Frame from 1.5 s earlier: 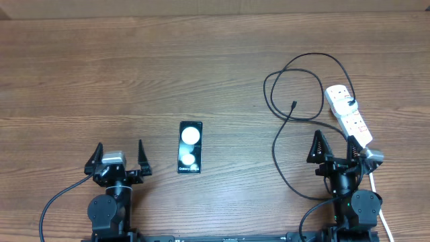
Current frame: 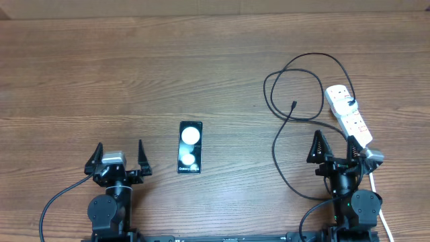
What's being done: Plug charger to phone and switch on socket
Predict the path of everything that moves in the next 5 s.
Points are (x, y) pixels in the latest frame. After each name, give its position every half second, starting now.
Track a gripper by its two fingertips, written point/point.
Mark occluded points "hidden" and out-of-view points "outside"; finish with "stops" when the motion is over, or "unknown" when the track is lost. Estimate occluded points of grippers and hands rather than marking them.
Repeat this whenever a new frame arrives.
robot's left gripper: (103, 144)/(140, 141) (103, 144)/(140, 141) (103, 144)/(140, 141) (103, 144)/(140, 141) (103, 144)/(140, 141) (113, 143)/(149, 144) (117, 145)/(154, 150) (120, 119)/(157, 122) (168, 116)/(203, 122) (173, 130)/(206, 131) (171, 141)/(203, 139)

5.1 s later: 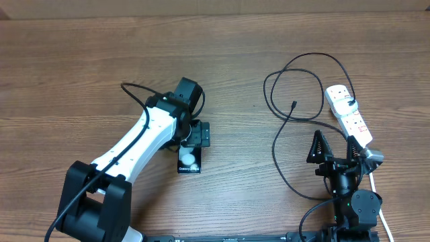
black Galaxy phone: (190, 147) (190, 147) (190, 147) (190, 147) (190, 147) (191, 148) (193, 152) (195, 153) (198, 154) stops
robot's left gripper: (171, 144)/(203, 142) (176, 151)/(207, 150) (173, 155)/(204, 155) (177, 152)/(201, 152) (179, 152)/(200, 152) (182, 155)/(203, 155) (183, 158)/(204, 157) (186, 160)/(207, 159) (190, 159)/(211, 158) stops

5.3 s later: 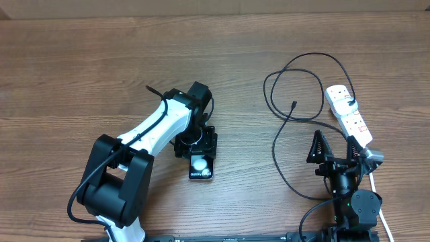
black Galaxy phone: (202, 152) (210, 155) (213, 147) (216, 140) (218, 133) (222, 128) (224, 124) (226, 119) (226, 113) (226, 109) (225, 109)
robot's left gripper: (193, 158)/(214, 157) (201, 161)/(221, 159) (203, 157)/(222, 152) (210, 151)/(225, 142) (215, 143)/(225, 130) (219, 139)/(227, 122) (221, 134)/(228, 115) (223, 130)/(228, 109) (223, 124)/(229, 105) (223, 120)/(229, 104) (222, 119)/(229, 105)
robot's right gripper: (319, 132)/(349, 137) (319, 132)/(349, 137) (319, 132)/(349, 137) (319, 132)/(349, 137) (319, 132)/(349, 137) (319, 132)/(349, 137) (319, 132)/(349, 137) (319, 132)/(349, 137) (319, 132)/(349, 137) (302, 138)/(322, 136) (273, 167)/(287, 152)

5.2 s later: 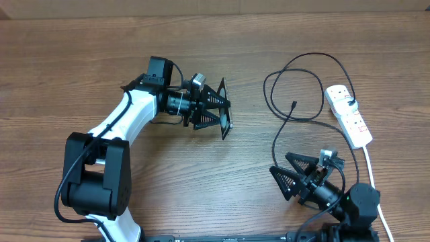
robot's right gripper: (272, 168)/(288, 155) (288, 174)/(314, 170) (276, 182)/(301, 177) (298, 169)/(329, 163) (294, 114)/(333, 116) (347, 160)/(390, 167) (277, 162)/(313, 167) (224, 157)/(264, 150) (213, 130)/(251, 130) (209, 126)/(239, 120) (212, 120)/(237, 117)

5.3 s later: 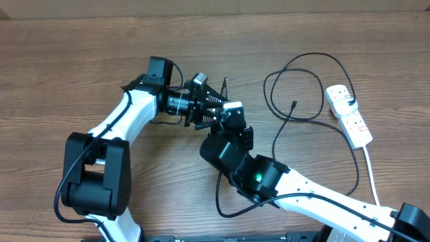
black Galaxy phone: (226, 108) (236, 105) (245, 102) (269, 99) (252, 104) (224, 113) (224, 109) (224, 105) stops
robot's left gripper: (224, 119)/(229, 104) (223, 118)/(227, 102) (222, 113)/(229, 93) (186, 100)/(192, 79) (116, 130)/(137, 108) (121, 128)/(141, 108) (179, 110)/(188, 92) (207, 113)/(213, 95) (215, 109)/(219, 92) (218, 105)/(220, 97) (220, 103)/(221, 99)
robot's right gripper: (219, 119)/(231, 117) (226, 117)/(228, 117) (229, 115)/(229, 115) (275, 110)/(275, 110) (257, 110)/(257, 110) (235, 118)/(235, 118) (240, 107)/(240, 107) (238, 103)/(238, 103) (233, 108)/(233, 108) (233, 113)/(233, 113) (234, 109)/(234, 109)

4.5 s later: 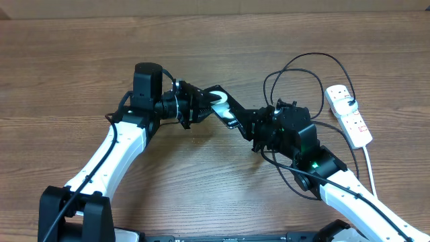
black Galaxy phone: (224, 107) (224, 104) (222, 106) (219, 107) (209, 116) (209, 125) (214, 131) stops
robot's left gripper: (218, 105)/(220, 97) (220, 103)/(221, 99) (219, 103)/(220, 98) (219, 101)/(219, 100) (205, 111)/(205, 110) (209, 119)/(210, 118) (217, 124)/(217, 123) stops
robot's right gripper: (233, 113)/(233, 113) (234, 109)/(234, 109) (229, 112)/(229, 112) (229, 109)/(229, 117) (238, 116)/(257, 127) (287, 124)/(314, 141) (289, 123)/(316, 138) (286, 129)/(311, 142) (285, 116)/(305, 127) (287, 107)/(300, 113) (288, 107)/(299, 112)

